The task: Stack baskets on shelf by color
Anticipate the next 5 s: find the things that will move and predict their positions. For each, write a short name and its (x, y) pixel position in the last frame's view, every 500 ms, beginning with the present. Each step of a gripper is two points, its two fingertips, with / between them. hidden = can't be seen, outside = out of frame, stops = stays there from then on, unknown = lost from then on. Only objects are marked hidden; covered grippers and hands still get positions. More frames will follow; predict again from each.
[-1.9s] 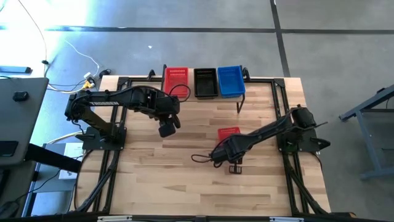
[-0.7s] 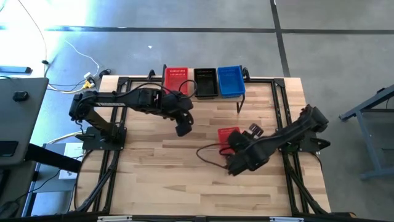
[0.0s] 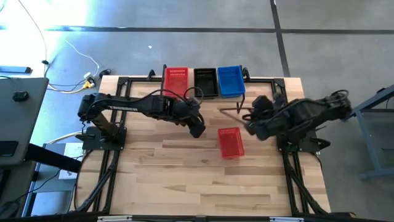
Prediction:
red plastic basket: (231, 142) (231, 142) (231, 142) (231, 142) (229, 144) (228, 145) (227, 152) (224, 154) (209, 133) (187, 90) (174, 72)
robot's left gripper: (196, 118)/(200, 123) (202, 123)/(207, 125) (212, 134)/(217, 135) (217, 139)/(223, 140) (217, 142)/(223, 143) (217, 144)/(220, 144) (220, 149)/(220, 149) (221, 151)/(221, 151) (203, 128)/(203, 128) (179, 89)/(179, 89) (166, 73)/(166, 73)
robot's right gripper: (247, 110)/(251, 107) (259, 99)/(263, 94) stops

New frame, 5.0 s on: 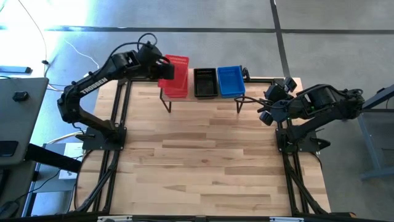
red plastic basket: (174, 72) (175, 74) (176, 75) (175, 76) (175, 81) stops
robot's left gripper: (166, 73)/(166, 73) (167, 75)/(167, 75) (166, 76)/(166, 76) (165, 75)/(165, 75) (163, 75)/(167, 75) (164, 78)/(168, 80) (166, 100)/(168, 102) (161, 114)/(161, 115) (159, 118)/(159, 118) (159, 123)/(159, 123) (160, 118)/(160, 118)
robot's right gripper: (260, 99)/(263, 94) (260, 98)/(263, 94) (260, 98)/(263, 94) (260, 98)/(263, 94) (260, 99)/(263, 94) (258, 98)/(262, 94) (252, 97)/(256, 94) (247, 92)/(251, 88) (259, 79)/(263, 76) (275, 81)/(279, 79) (263, 101)/(266, 98)

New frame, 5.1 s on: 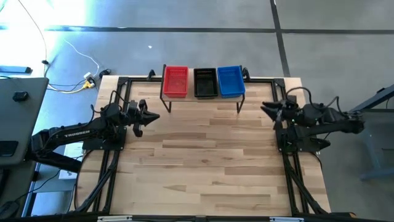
robot's left gripper: (160, 117)/(160, 117) (160, 113)/(160, 113) (161, 115)/(161, 115) (159, 117)/(159, 117) (153, 120)/(153, 120) (144, 117)/(144, 117) (148, 101)/(148, 101) (151, 107)/(151, 107) stops
robot's right gripper: (261, 105)/(262, 102) (254, 123)/(254, 120) (249, 133)/(248, 129) stops

